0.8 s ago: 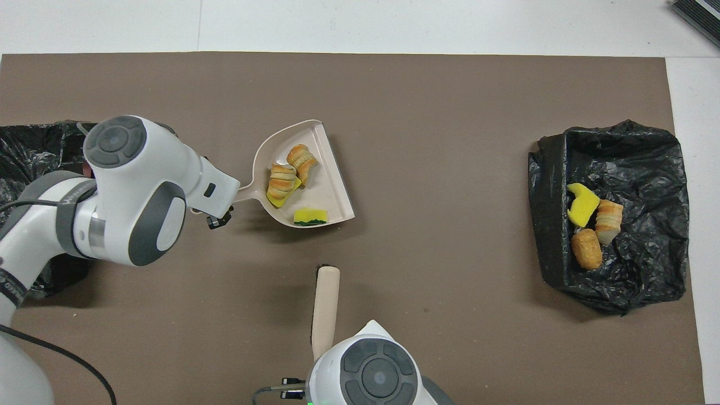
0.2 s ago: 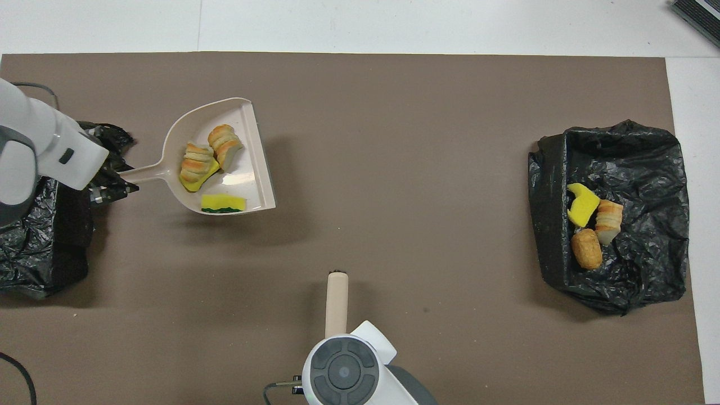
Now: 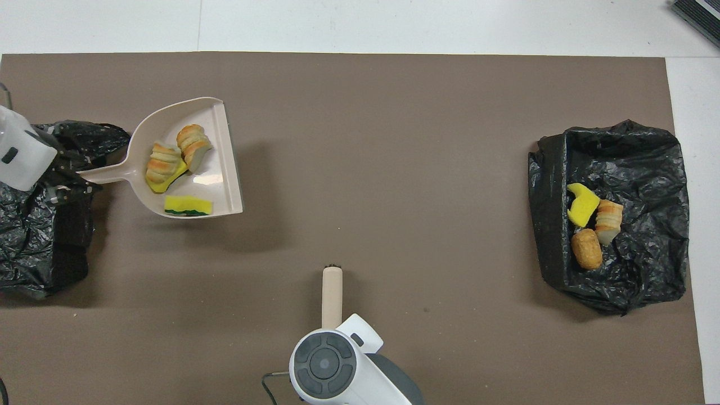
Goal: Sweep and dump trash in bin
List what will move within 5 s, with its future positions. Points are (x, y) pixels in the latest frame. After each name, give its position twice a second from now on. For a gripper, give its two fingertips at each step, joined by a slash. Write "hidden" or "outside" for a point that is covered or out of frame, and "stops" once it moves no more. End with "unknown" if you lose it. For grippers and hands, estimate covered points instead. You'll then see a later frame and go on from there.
beige dustpan: (171, 161) (82, 186) (9, 215) (4, 224) hidden hidden hidden (28, 167) (89, 148) (182, 147) (267, 153)
beige hand brush: (331, 341) (331, 326) (330, 321) stops
striped croissant: (162, 163) (75, 185) hidden hidden (21, 222) (42, 218) (44, 218) (44, 218) (44, 218) hidden (44, 218)
striped croissant: (193, 146) (111, 170) (21, 197) (2, 197) (11, 189) (19, 191) (19, 191) hidden (19, 191) hidden (19, 191)
yellow and green sponge: (188, 206) (95, 233) (6, 261) hidden hidden (6, 233) (6, 233) (6, 233) (6, 233) hidden (6, 233)
yellow scrap: (167, 177) (80, 201) (3, 219) hidden (10, 236) (3, 260) (2, 262) (2, 262) (2, 262) hidden (2, 262)
robot's left gripper: (98, 187)/(97, 172) outside outside outside outside outside outside outside (21, 212)/(6, 201) (151, 215)/(134, 209) (263, 215)/(247, 213)
robot's right gripper: (339, 375)/(326, 376) (340, 354)/(328, 355) (341, 349)/(328, 349) (346, 341)/(319, 342) (376, 282)/(332, 280) (485, 201)/(438, 198) (619, 181)/(562, 180) (694, 194)/(630, 195) (704, 195)/(640, 195) stops

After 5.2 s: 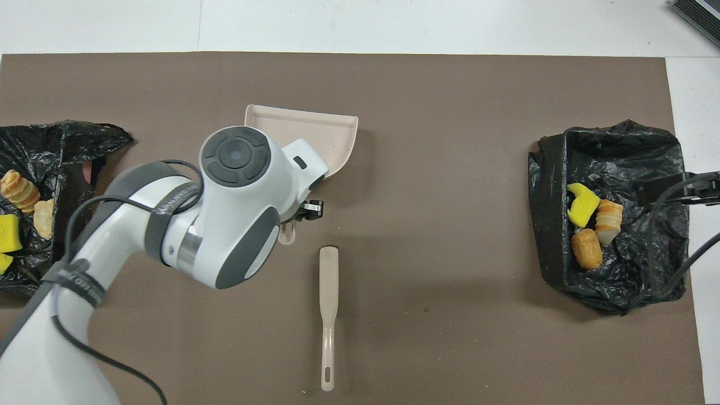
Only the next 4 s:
beige dustpan: (299, 158) (325, 169) stops
robot's left gripper: (300, 215)/(285, 214) (332, 218)/(318, 218) (326, 202)/(291, 205) (250, 160)/(205, 170) (150, 147)/(101, 155) (111, 163)/(56, 168) (95, 164)/(38, 170) (93, 168)/(35, 172) (79, 173)/(17, 177)

